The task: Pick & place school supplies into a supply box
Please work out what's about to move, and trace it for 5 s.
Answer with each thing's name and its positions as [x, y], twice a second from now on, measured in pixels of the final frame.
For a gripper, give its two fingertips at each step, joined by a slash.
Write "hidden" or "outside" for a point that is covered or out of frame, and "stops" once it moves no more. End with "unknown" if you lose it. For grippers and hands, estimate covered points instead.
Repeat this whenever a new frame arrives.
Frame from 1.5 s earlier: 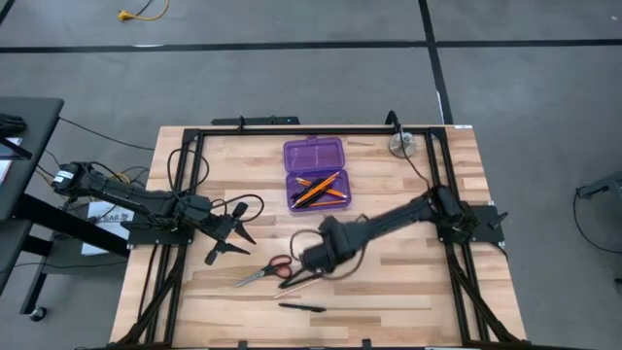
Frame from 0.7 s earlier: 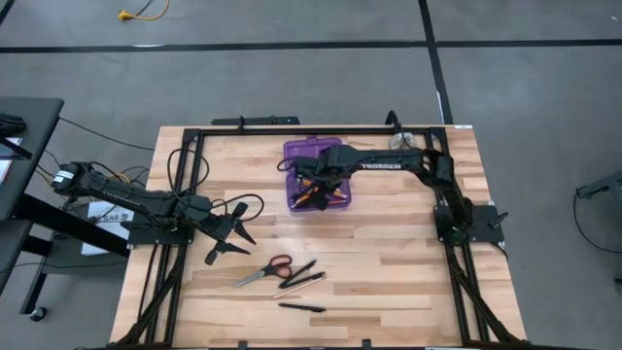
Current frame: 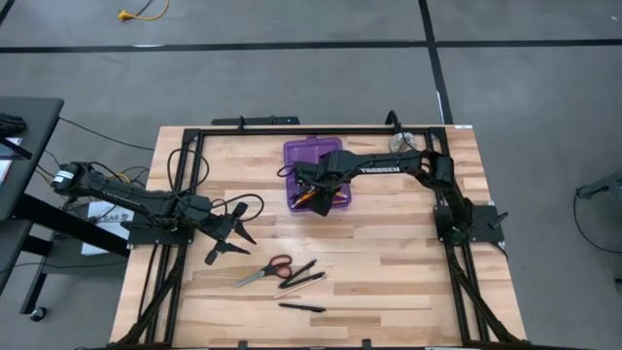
robot's right gripper: [326, 194]/[330, 186] [342, 211]/[345, 203] [321, 262]/[323, 254] [299, 305]/[302, 297] [300, 314]/[302, 305] [303, 314]/[305, 306] [303, 315]/[305, 307] [302, 313]/[304, 305] [307, 313]/[309, 305] [314, 312]/[317, 304] [321, 314]/[323, 307]

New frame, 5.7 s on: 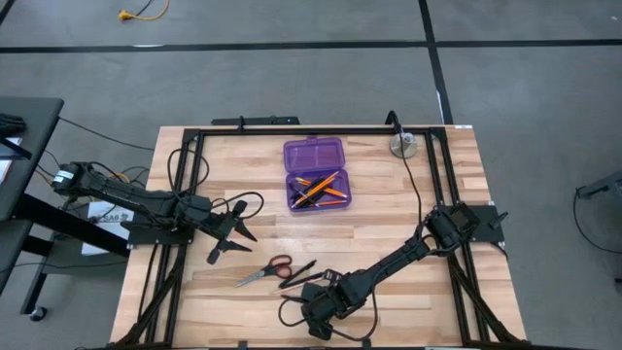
black pen with clip: [304, 301] [306, 305] [316, 315] [316, 310] [321, 290] [313, 244] hidden hidden hidden hidden [328, 184]
robot's right gripper: [325, 314]/[325, 313] [326, 318]/[326, 317] [330, 319]/[331, 319] [331, 315]/[331, 314] [332, 291]/[332, 291] [325, 239]/[325, 239] [331, 190]/[331, 190] [334, 183]/[335, 182] [336, 189]/[337, 185] [356, 202]/[356, 198] [359, 210]/[360, 206]

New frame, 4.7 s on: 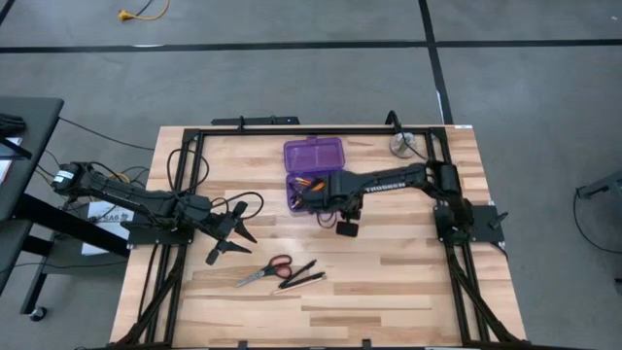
robot's left gripper: [257, 244]/[252, 253] [257, 244]/[253, 252] [258, 243]/[253, 252] [266, 247]/[262, 255] [283, 234]/[280, 243] [294, 237]/[291, 245] [297, 245]/[296, 253] [295, 246]/[295, 254] [295, 249]/[295, 258] [307, 264]/[308, 272] [306, 252]/[307, 261]
robot's right gripper: [356, 210]/[357, 206] [359, 206]/[361, 202] [364, 200]/[367, 196] [376, 202]/[379, 199] [358, 218]/[359, 216] [328, 261]/[328, 261] [346, 250]/[346, 250] [356, 250]/[356, 250] [348, 259]/[348, 259] [345, 261]/[345, 261] [348, 267]/[348, 267]

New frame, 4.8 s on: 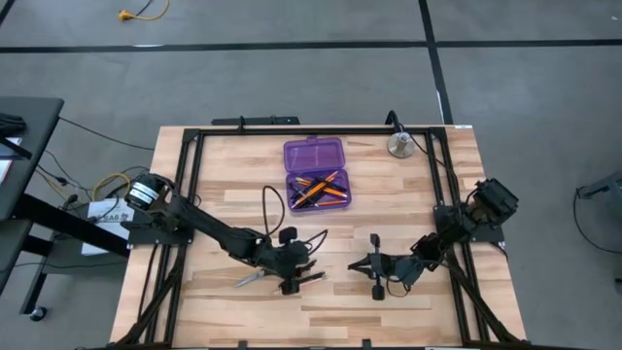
slim black pen: [297, 273] [297, 273] [297, 273] [297, 273] [297, 273] [297, 273] [297, 273] hidden [308, 262] stops
robot's left gripper: [310, 260]/[311, 269] [308, 254]/[310, 263] [315, 258]/[317, 267] [309, 258]/[312, 266] [309, 262]/[312, 270] [310, 264]/[312, 272] [312, 263]/[314, 271] [316, 265]/[316, 266] [318, 261]/[318, 262] [324, 260]/[324, 260] [321, 262]/[321, 267]

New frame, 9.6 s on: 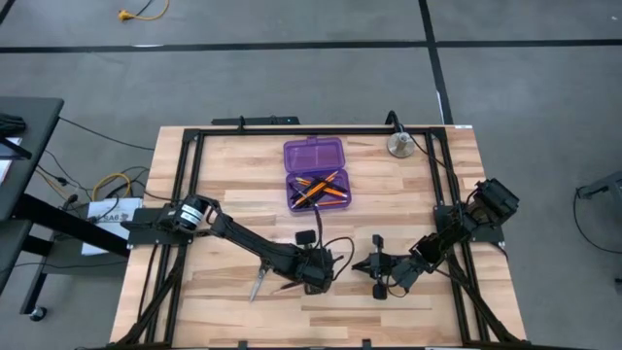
robot's left gripper: [318, 258]/[318, 259] [322, 258]/[322, 258] [323, 256]/[323, 257] [325, 256]/[325, 256] [323, 255]/[323, 262] [317, 251]/[318, 262] [314, 255]/[314, 257] [322, 254]/[322, 254] [325, 250]/[325, 251] [326, 220]/[326, 221] [330, 191]/[330, 193]

